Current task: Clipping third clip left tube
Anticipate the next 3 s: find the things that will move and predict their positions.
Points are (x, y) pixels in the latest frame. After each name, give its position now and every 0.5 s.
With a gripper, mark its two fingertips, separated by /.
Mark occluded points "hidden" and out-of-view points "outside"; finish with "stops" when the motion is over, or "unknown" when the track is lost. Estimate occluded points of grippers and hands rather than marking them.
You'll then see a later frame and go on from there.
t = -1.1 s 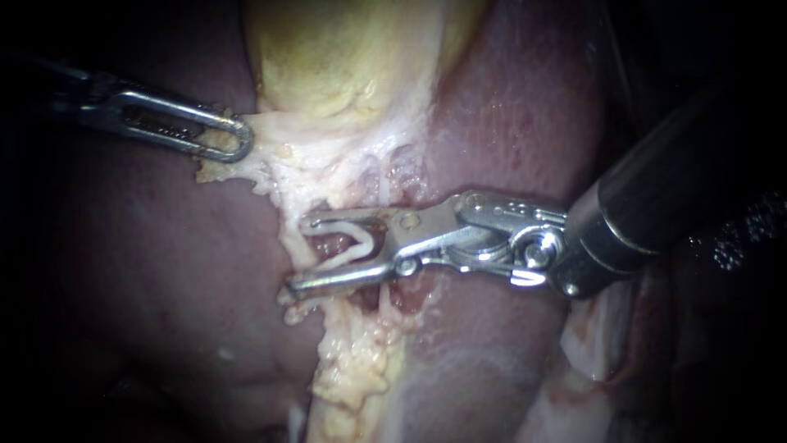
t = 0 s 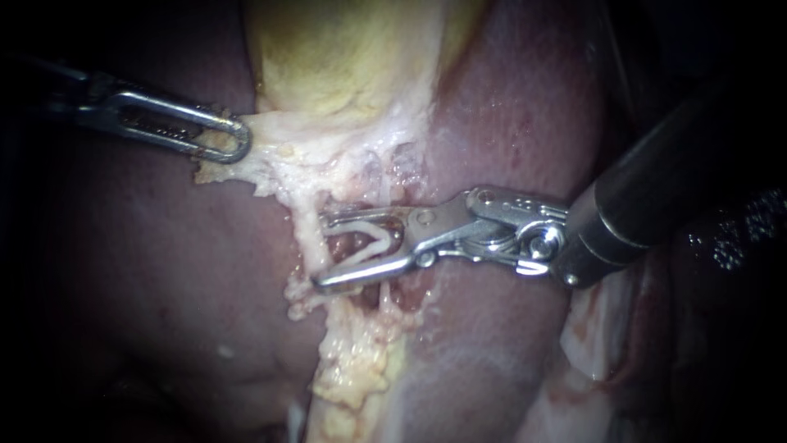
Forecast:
white surgical clip: (355, 247) (332, 247) (302, 247) (296, 242) stops
right gripper: (318, 224)/(315, 284) (293, 222)/(291, 284) (261, 221)/(259, 284) (253, 216)/(252, 281) (253, 215)/(251, 272) (250, 221)/(245, 260) (247, 233)/(245, 255)

